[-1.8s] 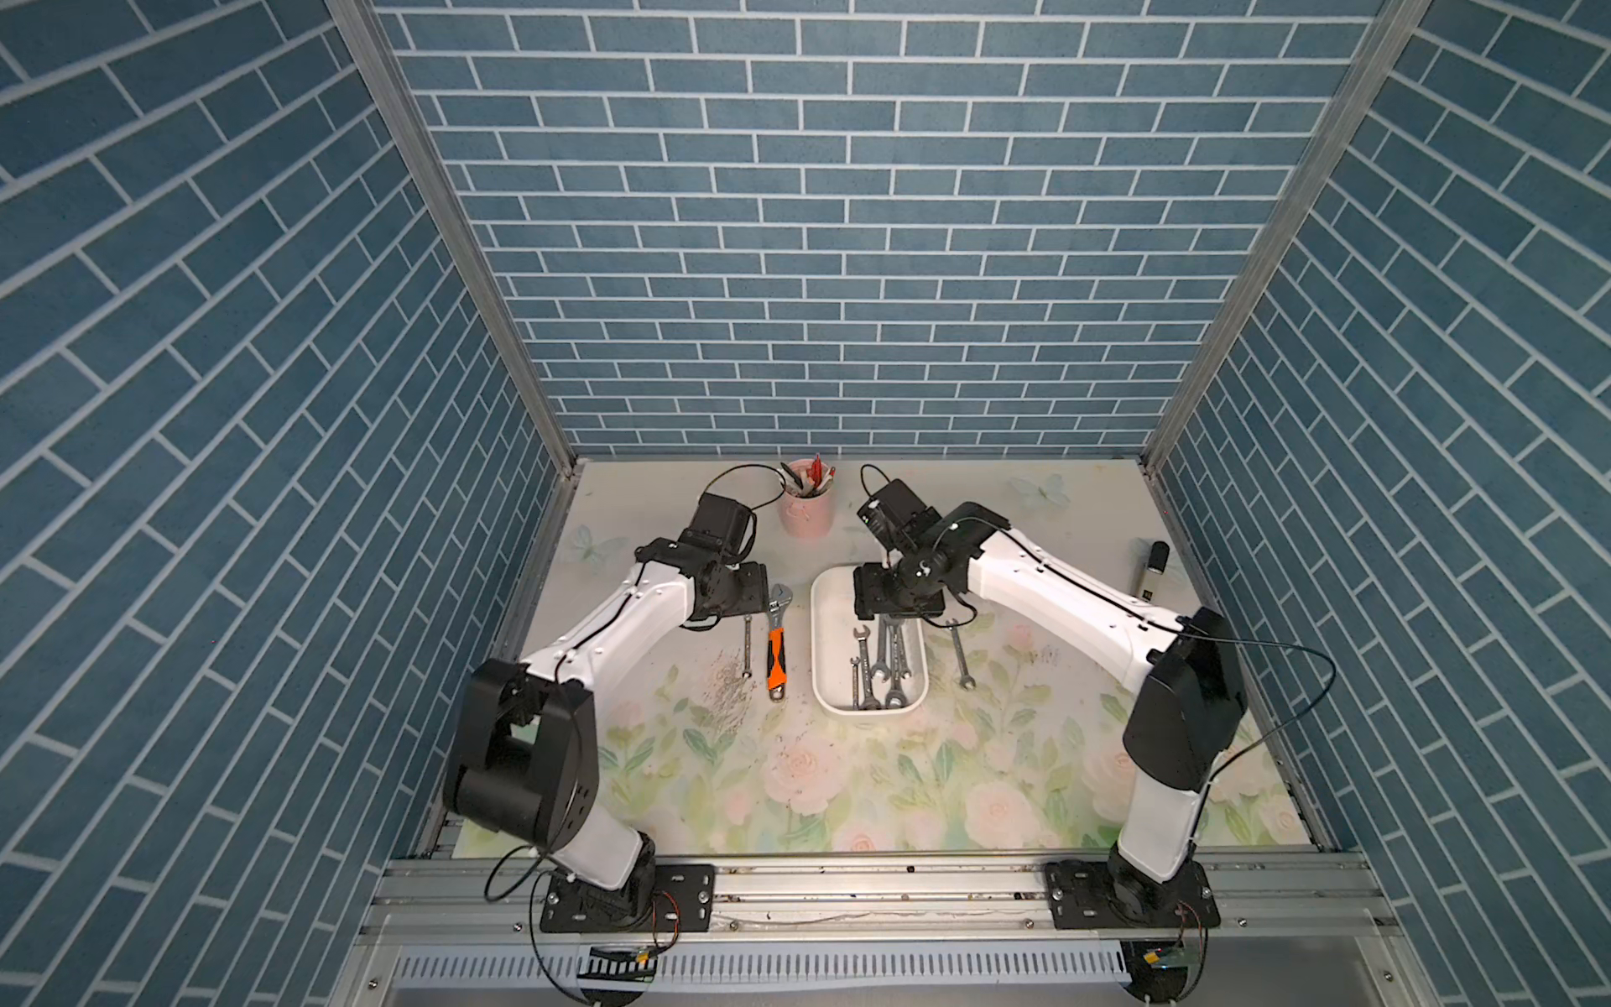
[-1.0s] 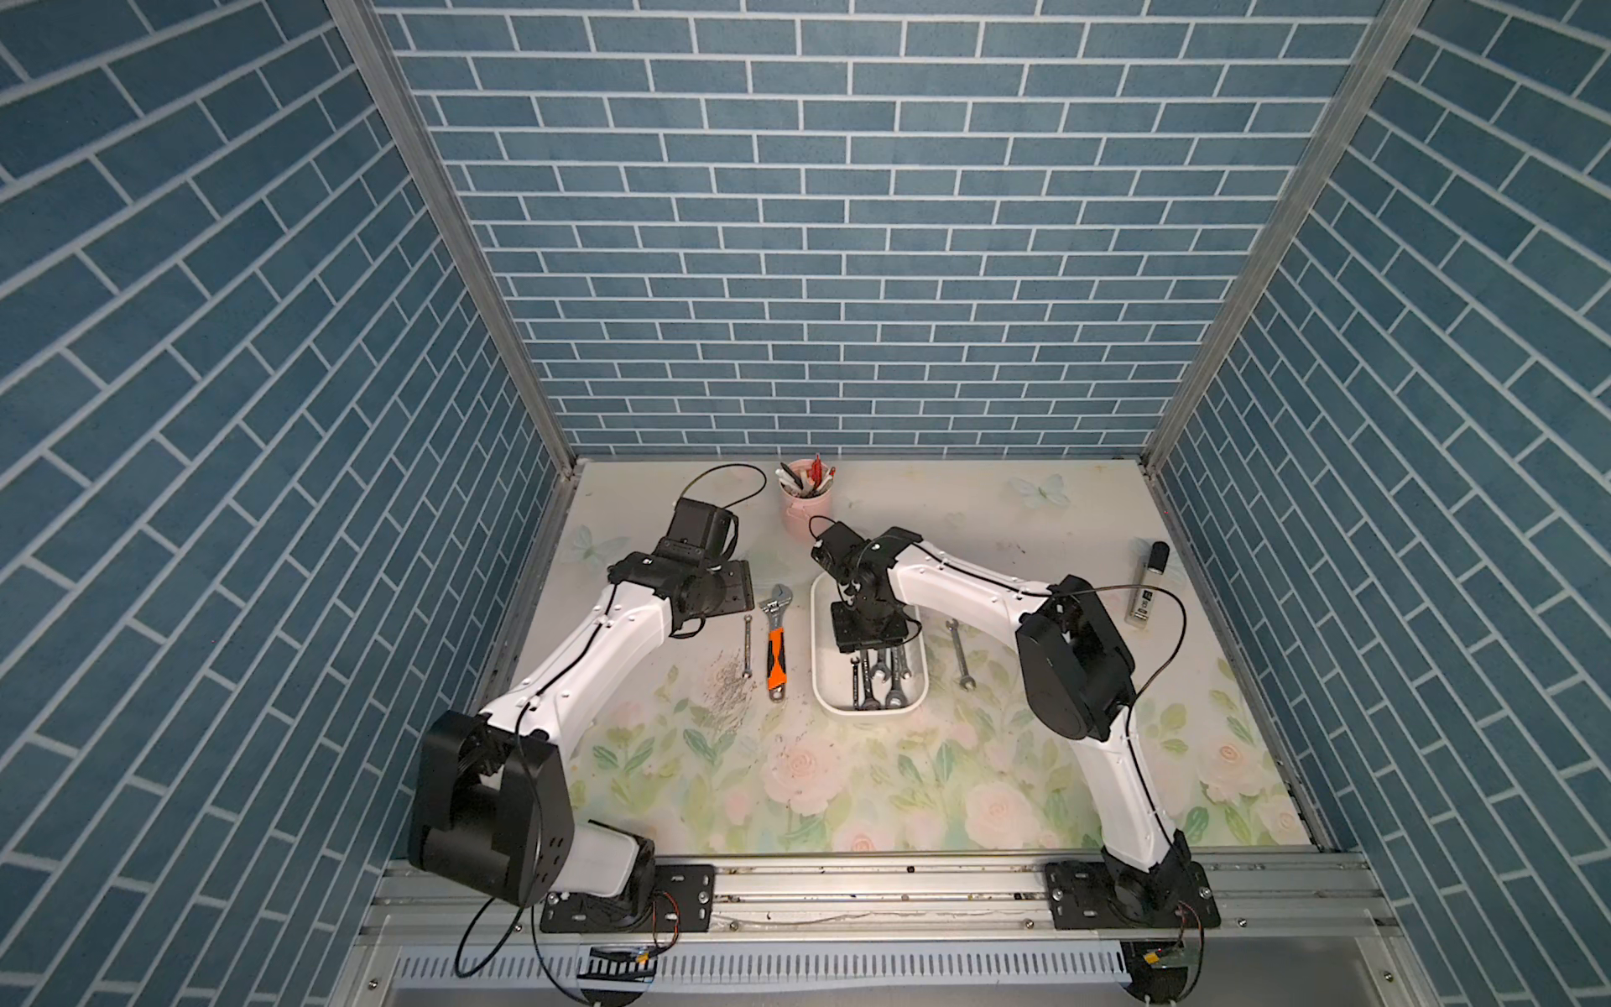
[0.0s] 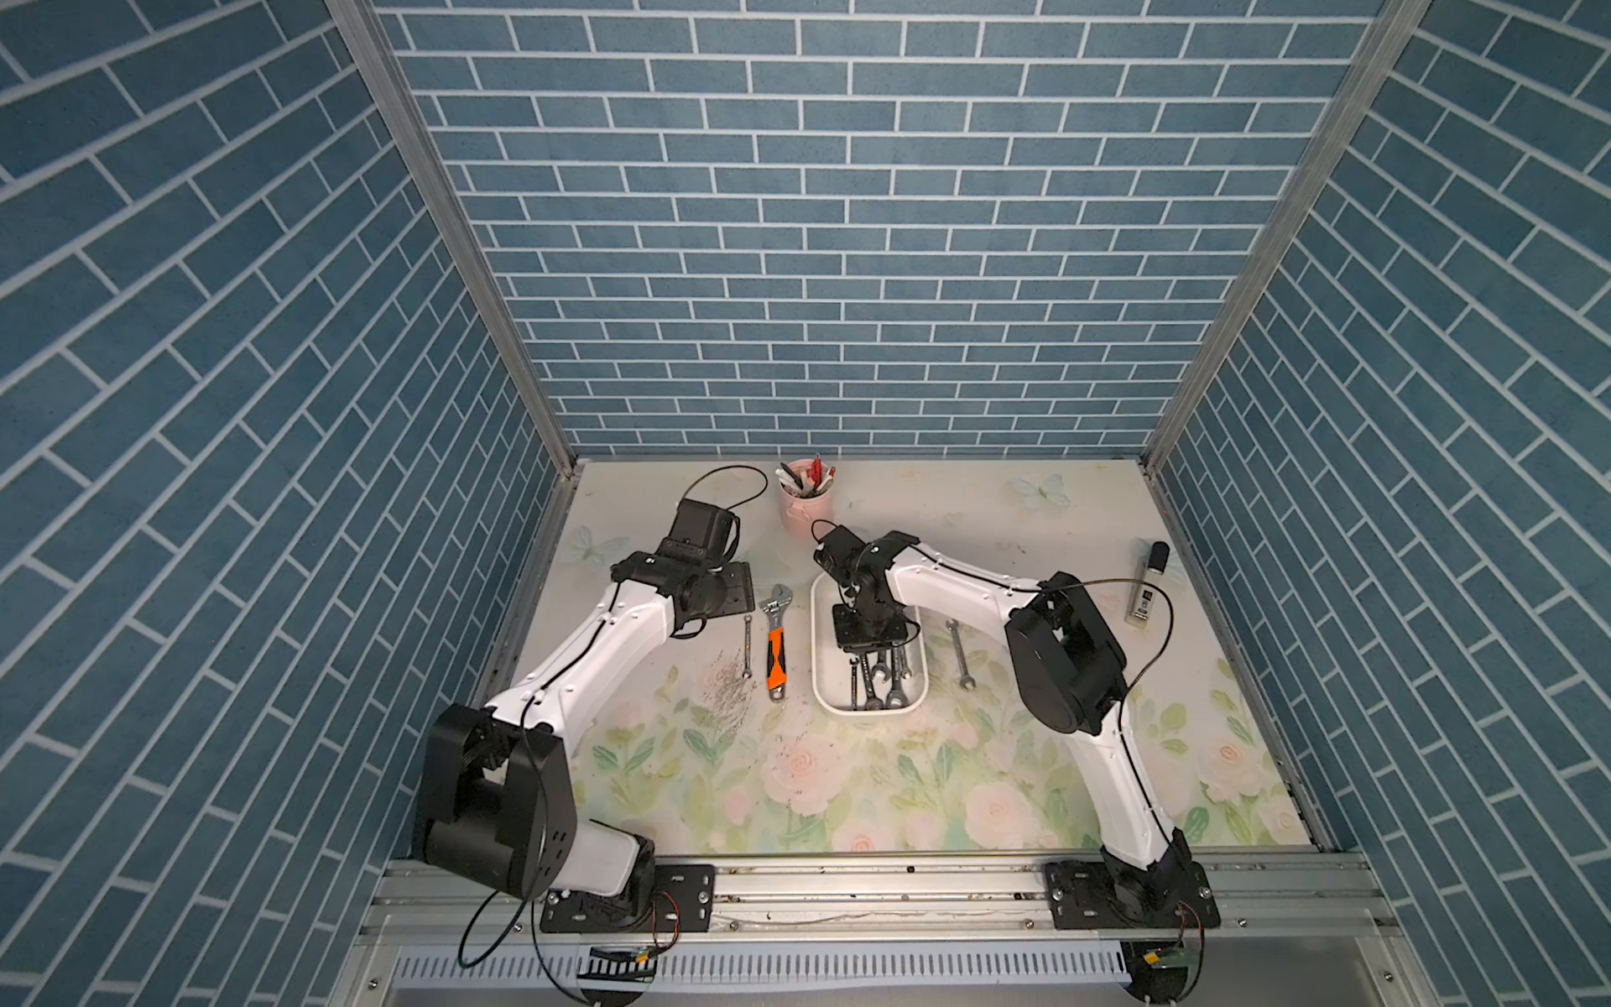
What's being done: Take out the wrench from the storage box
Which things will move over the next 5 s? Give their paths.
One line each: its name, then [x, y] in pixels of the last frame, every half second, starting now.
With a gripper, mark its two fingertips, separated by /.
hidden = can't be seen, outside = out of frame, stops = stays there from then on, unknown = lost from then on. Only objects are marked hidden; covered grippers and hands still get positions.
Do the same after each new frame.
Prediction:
medium steel wrench: [866, 665] [868, 660] [858, 644] [858, 644] [856, 647] [863, 647] [866, 647] [882, 628] [933, 630] [975, 642] [986, 651]
robot's left gripper: [702, 598]/[745, 591] [701, 599]/[743, 592] [700, 600]/[742, 593] [700, 600]/[743, 593] [701, 605]/[743, 597] [700, 606]/[743, 599] [700, 606]/[743, 599] [698, 606]/[741, 599] [694, 609]/[737, 603] [696, 611]/[739, 603] [741, 610]/[785, 604]
robot's right gripper: [857, 651]/[864, 650] [861, 637]/[868, 636] [877, 582]/[881, 582] [859, 615]/[876, 614] [846, 649]/[872, 648] [852, 648]/[864, 648] [855, 648]/[863, 648] [874, 623]/[882, 622] [925, 601]/[933, 601] [973, 646]/[981, 646] [981, 648]/[988, 648]

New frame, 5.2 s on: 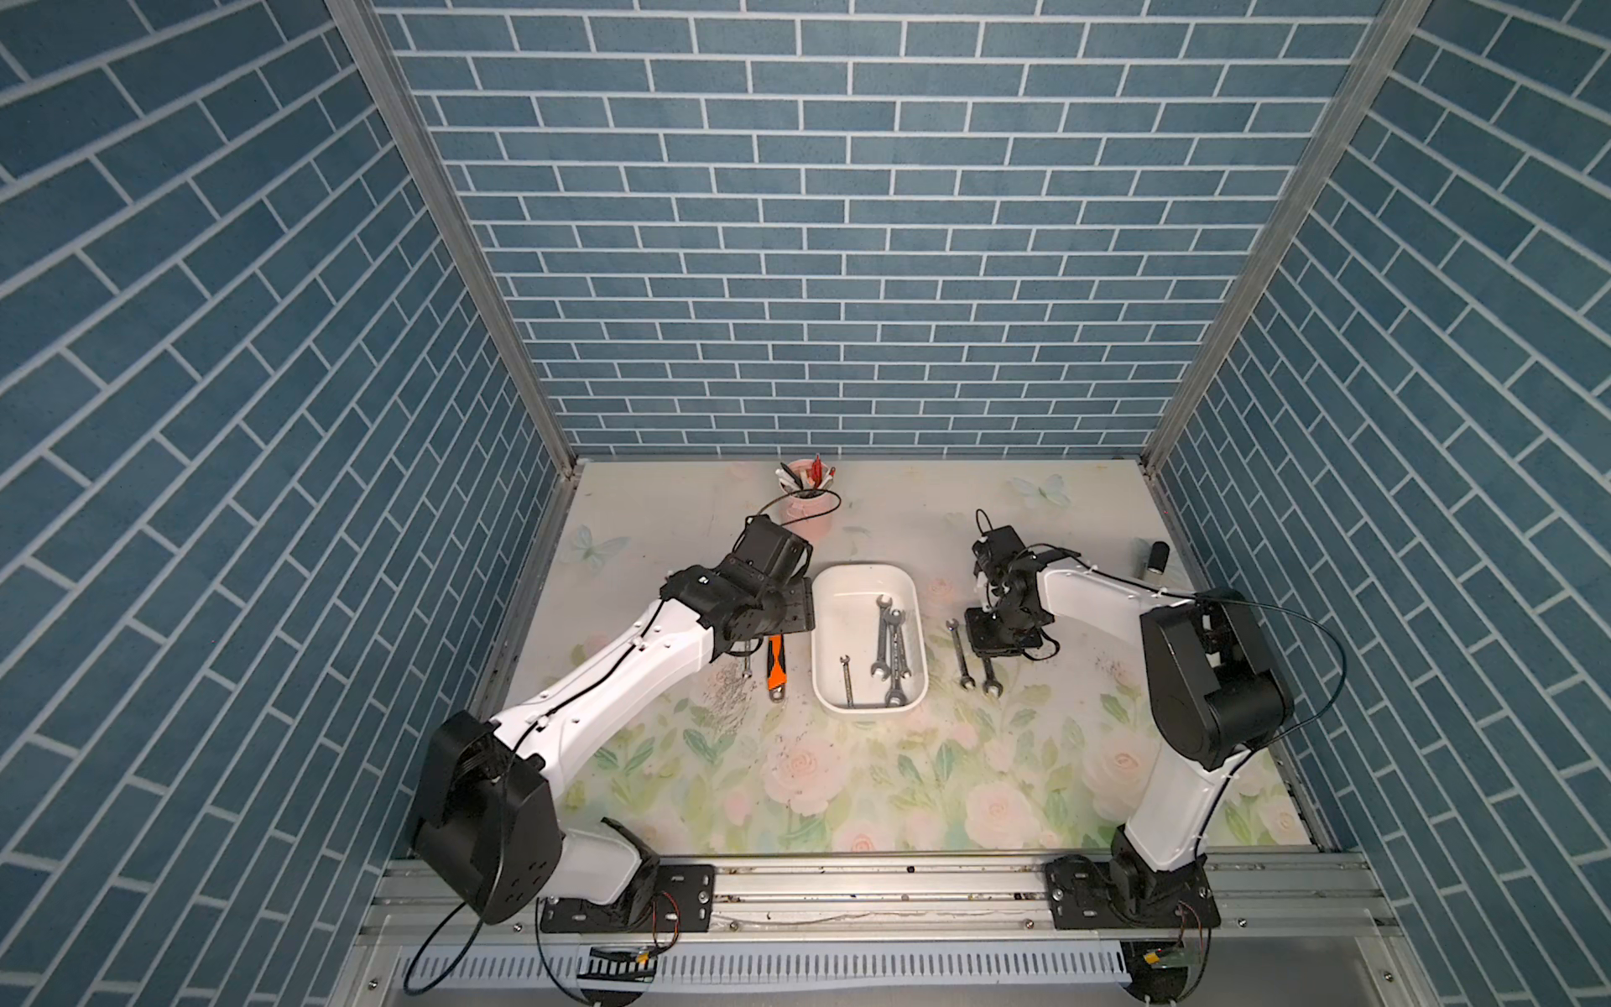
medium steel wrench: [881, 637] [881, 637] [881, 637] [881, 637] [880, 636] [878, 634] [878, 634] [865, 626] [848, 604] [807, 590] [746, 627]
robot's left gripper: [763, 609]/[807, 605] [838, 620]/[876, 622] [859, 636]/[890, 639] [866, 646]/[888, 649] [869, 637]/[883, 639] [874, 634]/[880, 635] [874, 634]/[880, 635] [865, 638]/[872, 639] [845, 603]/[852, 604] [805, 577]/[812, 577] [742, 625]/[749, 624]
robot's right gripper: [980, 653]/[988, 653] [976, 650]/[1003, 650] [987, 638]/[1017, 639] [992, 649]/[1022, 650] [994, 651]/[1024, 651] [991, 652]/[1022, 653] [979, 646]/[1008, 651] [994, 643]/[1026, 649] stops

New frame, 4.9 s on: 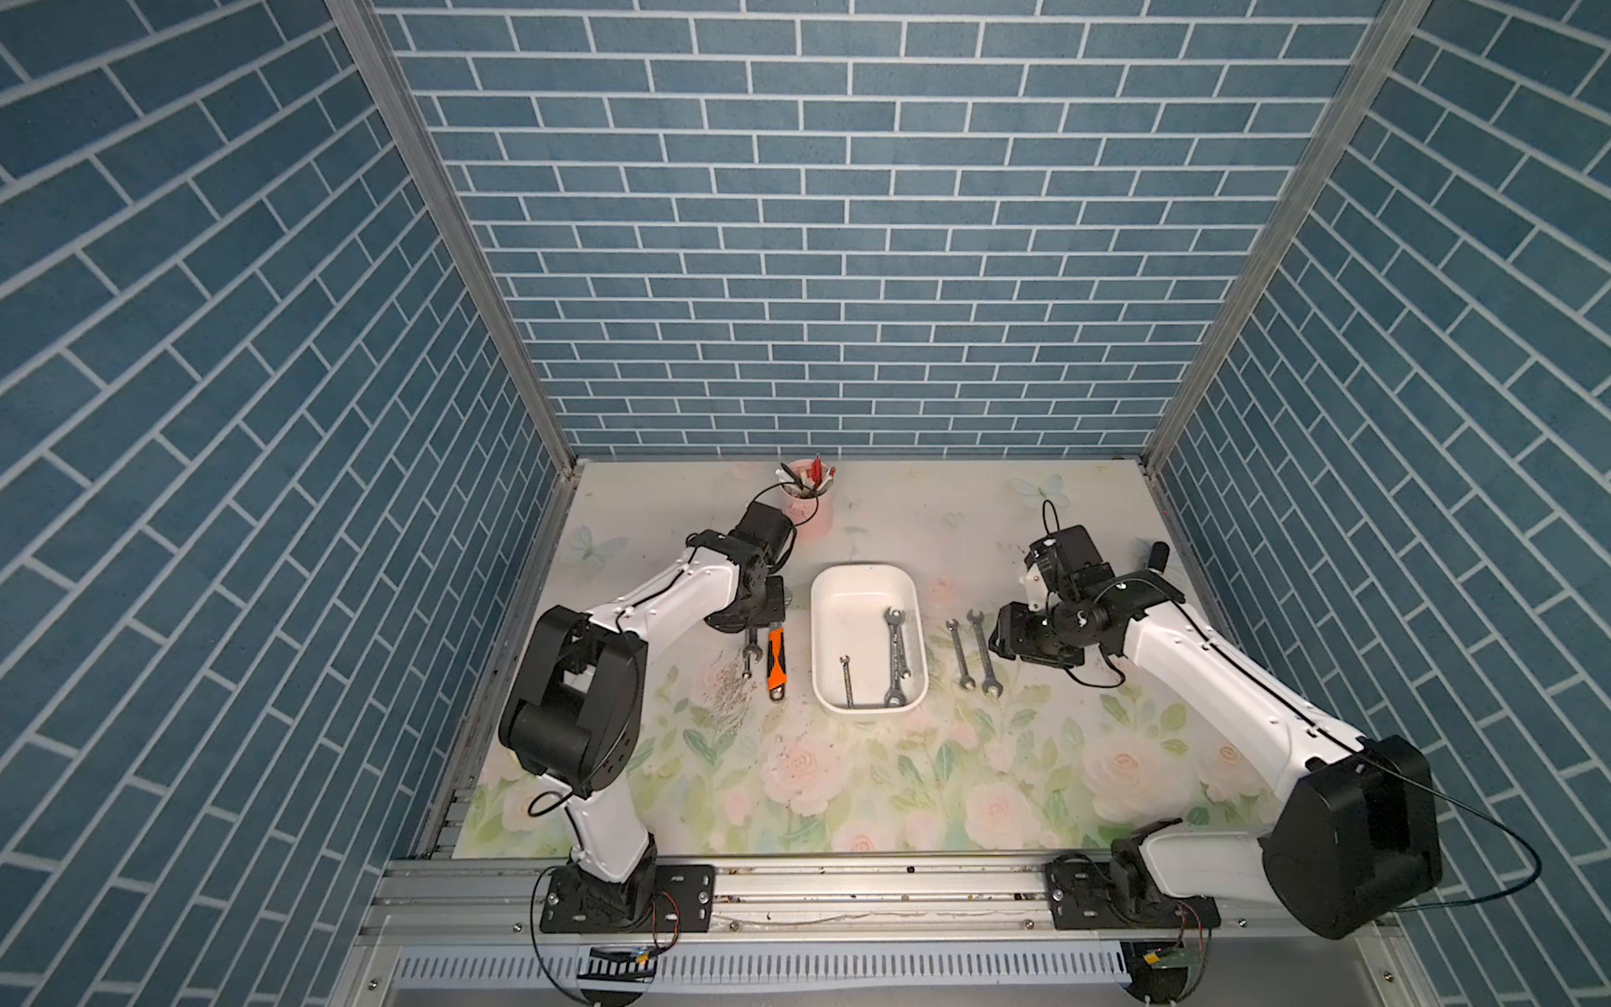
robot's left gripper: [751, 617]/[758, 616] [727, 632]/[734, 631] [718, 642]/[737, 640] [706, 610]/[748, 603] stops
robot's right gripper: [991, 644]/[1023, 651] [987, 645]/[1019, 652] [958, 629]/[990, 633] [903, 612]/[937, 613] [855, 620]/[889, 618] [852, 647]/[890, 643] [856, 654]/[899, 651] [845, 646]/[885, 645] [858, 646]/[884, 646] stops

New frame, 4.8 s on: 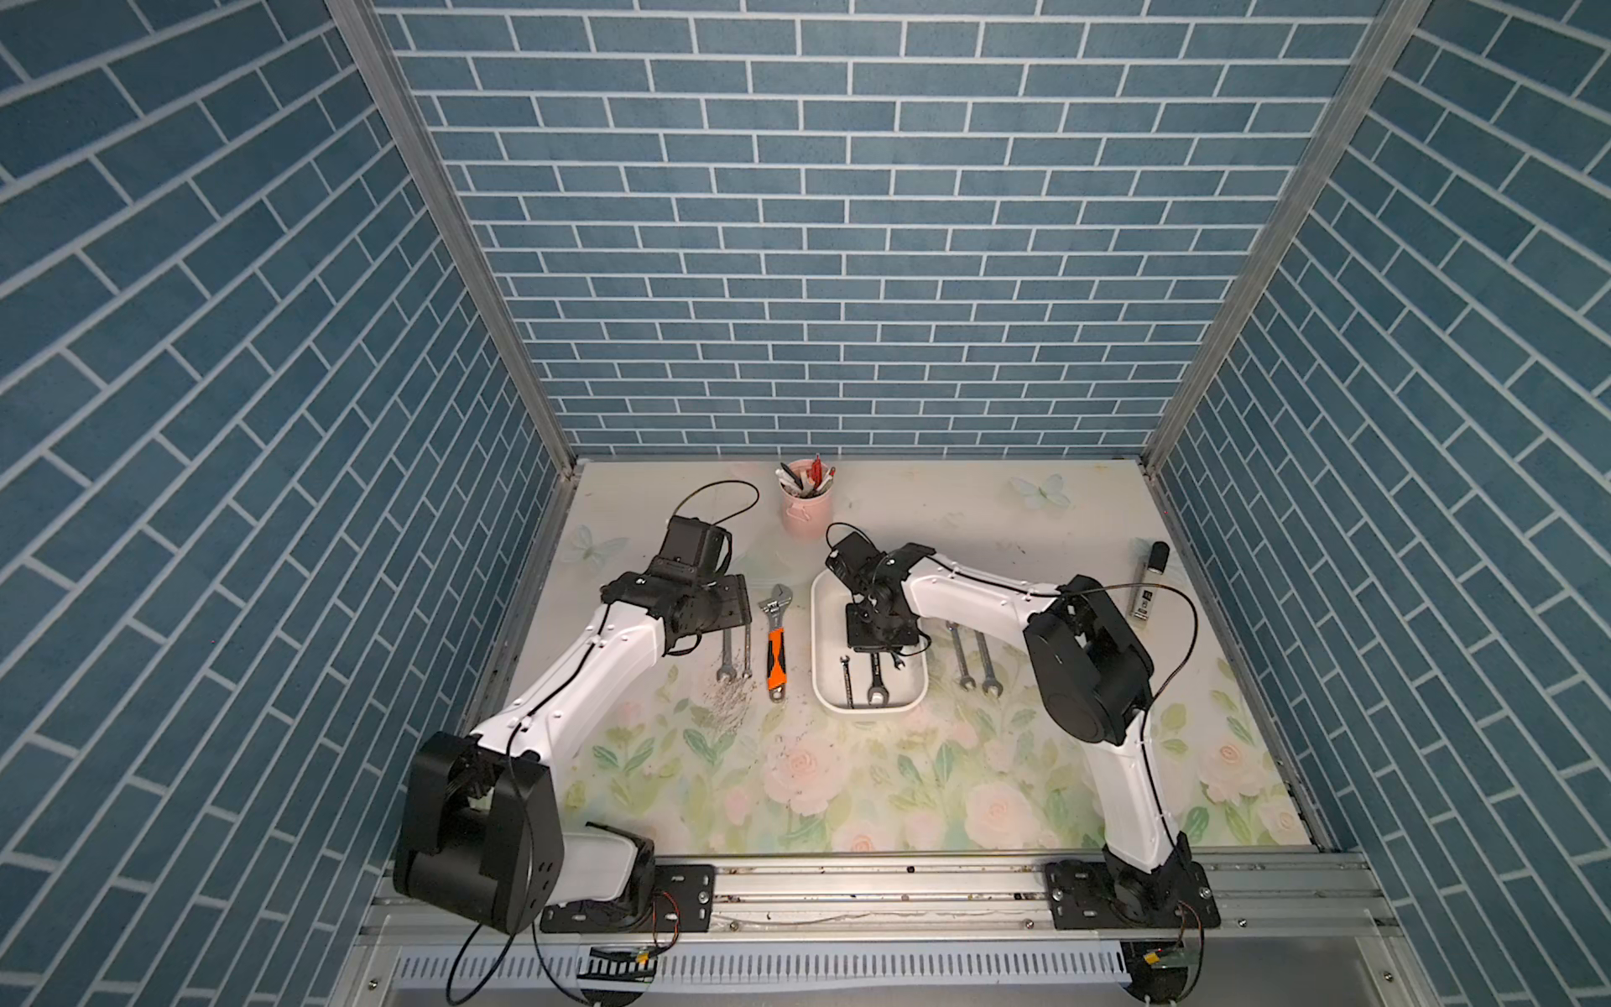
large steel wrench: [873, 655] [901, 639] [928, 623] [959, 644] [945, 652] stops
robot's left gripper: [700, 611]/[743, 602] [696, 612]/[739, 603] [694, 614]/[737, 605] [691, 619]/[734, 609] [713, 608]/[757, 599] [712, 603]/[758, 595] [731, 595]/[777, 587] [813, 586]/[860, 584] [856, 619]/[902, 619] [865, 634]/[902, 635] [866, 641]/[892, 640]
robot's right gripper: [868, 646]/[876, 646] [875, 634]/[883, 633] [913, 591]/[923, 591] [954, 632]/[963, 632] [937, 645]/[945, 646] [922, 644]/[947, 644] [936, 621]/[965, 622] [972, 626]/[1011, 628] [1001, 660]/[1045, 664] stops

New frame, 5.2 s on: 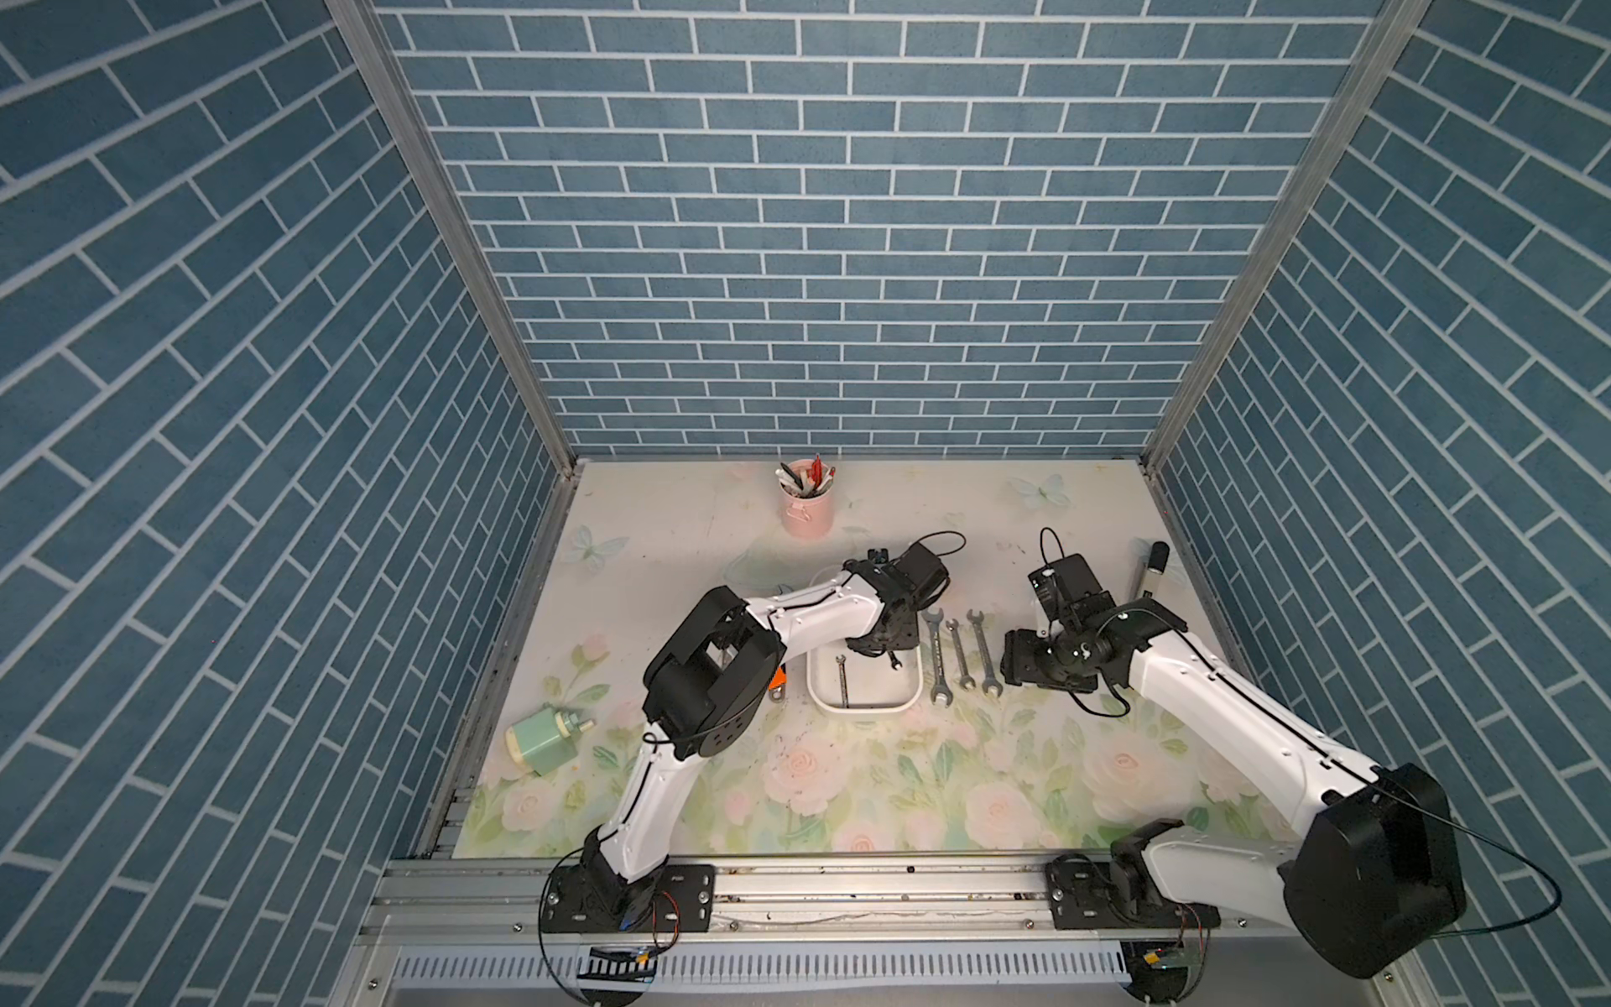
robot's left gripper: [870, 636]/[896, 635] [865, 640]/[875, 641] [861, 637]/[873, 638] [857, 636]/[872, 638] [843, 632]/[855, 633] [843, 632]/[861, 635] [852, 635]/[868, 636] [855, 639]/[860, 640] [861, 624]/[864, 624] [852, 589]/[854, 590] [856, 620]/[875, 623]

